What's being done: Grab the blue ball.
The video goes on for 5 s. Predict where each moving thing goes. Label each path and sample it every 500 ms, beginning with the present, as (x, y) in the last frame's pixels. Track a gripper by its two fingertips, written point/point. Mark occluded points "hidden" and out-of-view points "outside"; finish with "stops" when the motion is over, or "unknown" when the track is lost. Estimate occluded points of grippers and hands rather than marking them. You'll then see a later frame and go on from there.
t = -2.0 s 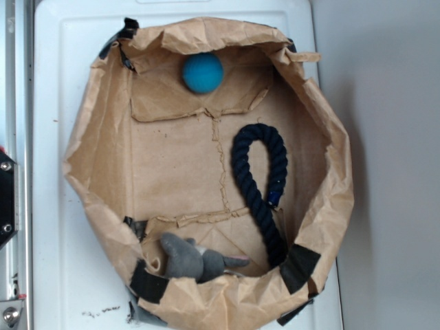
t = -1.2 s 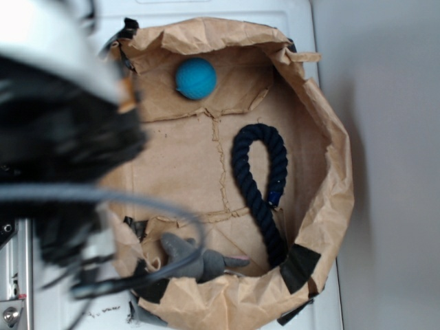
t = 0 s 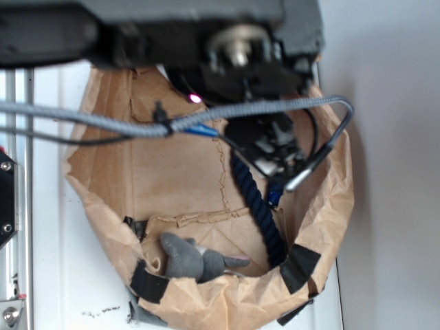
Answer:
dark blue rope: (261, 183) (261, 183) (261, 183) (261, 183) (261, 183) (254, 189) stops
black robot gripper: (221, 127)/(268, 89) (231, 130)/(275, 89) (227, 129)/(269, 86) (213, 120)/(251, 77) (230, 120)/(268, 76) (210, 115)/(251, 73) (186, 107)/(232, 67) (156, 101)/(205, 66) (147, 102)/(198, 68) (157, 109)/(211, 76) (177, 110)/(234, 88)

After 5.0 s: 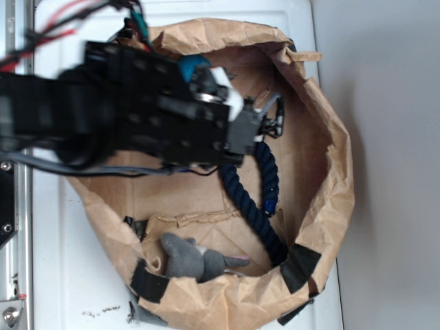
blue ball: (194, 74) (194, 74) hidden hidden (192, 76) (197, 76) (210, 80) (189, 71) (190, 74) (188, 71) (187, 69)
black robot gripper: (177, 110)/(234, 88) (177, 96)/(237, 81) (172, 89)/(234, 74) (164, 88)/(228, 76) (164, 91)/(235, 82) (175, 92)/(228, 87) (202, 103)/(219, 102) (198, 101)/(217, 99) (180, 92)/(237, 86) (165, 82)/(235, 68) (166, 84)/(232, 65)

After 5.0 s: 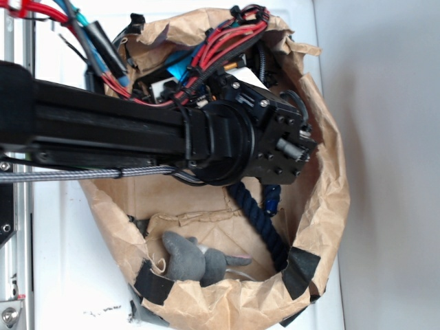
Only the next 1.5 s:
black robot gripper: (166, 84)/(232, 65) (177, 83)/(229, 67) (192, 86)/(232, 78) (196, 76)/(234, 62)

